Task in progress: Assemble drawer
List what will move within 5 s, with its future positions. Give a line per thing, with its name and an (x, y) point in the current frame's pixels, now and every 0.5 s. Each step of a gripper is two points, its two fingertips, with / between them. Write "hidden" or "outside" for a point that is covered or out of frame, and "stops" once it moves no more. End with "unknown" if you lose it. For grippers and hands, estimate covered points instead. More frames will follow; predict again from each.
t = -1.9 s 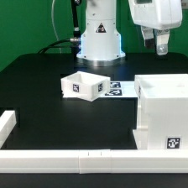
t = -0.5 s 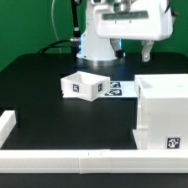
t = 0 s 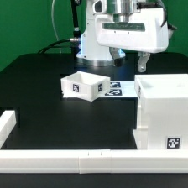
small white drawer with knob: (85, 86) (85, 86) (85, 86) (86, 86) (88, 85) (87, 84) (72, 81) (68, 80) (63, 80) (59, 82) (55, 83)
gripper: (120, 66)/(139, 70) (110, 73)/(129, 79) (98, 80)/(117, 87) (100, 85)/(119, 92) (103, 87)/(115, 92) (108, 89)/(109, 90) (98, 85)/(100, 85) (88, 82)/(90, 83) (78, 83)/(79, 83) (81, 85)/(82, 86) (77, 85)/(79, 85)

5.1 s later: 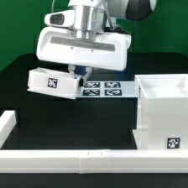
small white drawer with knob: (54, 83) (57, 90) (68, 93) (70, 100) (73, 105) (72, 113) (74, 116) (82, 120) (92, 125) (103, 129) (108, 131)
gripper: (77, 85)/(79, 85) (77, 88)/(78, 88) (87, 90)/(89, 89) (82, 92)/(83, 92) (77, 96)/(77, 95) (72, 100)/(72, 100) (72, 104)/(73, 104) (72, 109)/(72, 108) (73, 111)/(73, 110) (91, 117)/(90, 116) (92, 117)/(92, 116)

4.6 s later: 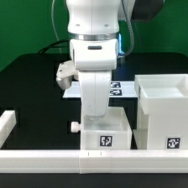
small white drawer with knob: (105, 130) (109, 131) (118, 131) (120, 131) (121, 132) (121, 133) (119, 134) (120, 134) (122, 135) (120, 135) (119, 135)
gripper: (93, 117)/(93, 116) (92, 117)/(92, 116) (106, 117)/(106, 116) (107, 118)/(107, 118) (107, 119)/(107, 118) (110, 119)/(110, 118) (108, 121)/(108, 120) (107, 121)/(107, 120) (111, 120)/(111, 119) (109, 122)/(109, 121) (108, 123)/(108, 122)

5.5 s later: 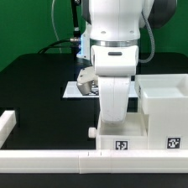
gripper: (112, 123)/(112, 122) (107, 123)/(107, 122) (106, 123)/(106, 122) (111, 123)/(111, 123) (109, 123)/(109, 123) (109, 122)/(109, 121) (107, 123)/(107, 122) (110, 123)/(109, 122) (111, 123)/(111, 122) (112, 123)/(112, 122) (107, 123)/(107, 122)

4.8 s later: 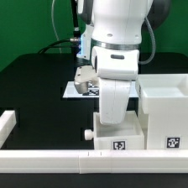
small white drawer with knob: (117, 135) (122, 136) (124, 136) (125, 136) stops
gripper: (106, 123)/(106, 122) (110, 123)/(110, 122) (112, 123)/(112, 122) (114, 123)/(114, 122) (114, 126)/(114, 120) (100, 116)/(100, 101) (77, 126)/(79, 109) (67, 126)/(70, 110) (53, 127)/(59, 109) (63, 132)/(71, 112) (58, 133)/(67, 114)

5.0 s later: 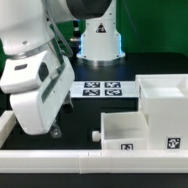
small white drawer with knob: (125, 137) (134, 136) (150, 135) (158, 135) (161, 135) stops
gripper: (58, 133)/(67, 114) (93, 137)/(100, 117) (116, 136)/(122, 115) (108, 135)/(116, 114) (123, 135)/(131, 114) (102, 132)/(112, 112) (86, 122)/(99, 103) (86, 122)/(99, 104) (84, 97)/(99, 83) (88, 89)/(103, 76) (95, 74)/(112, 64)

